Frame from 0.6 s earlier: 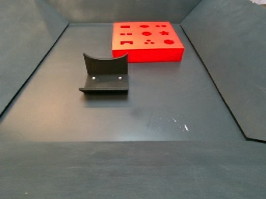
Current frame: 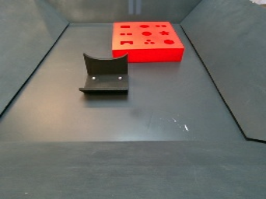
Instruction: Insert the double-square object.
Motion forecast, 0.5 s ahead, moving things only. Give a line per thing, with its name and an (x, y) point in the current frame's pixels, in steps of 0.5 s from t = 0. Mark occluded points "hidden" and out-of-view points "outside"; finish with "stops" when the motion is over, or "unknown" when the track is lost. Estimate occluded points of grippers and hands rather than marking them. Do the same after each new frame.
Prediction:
blue-gray double-square peg: (135, 6) (126, 13)

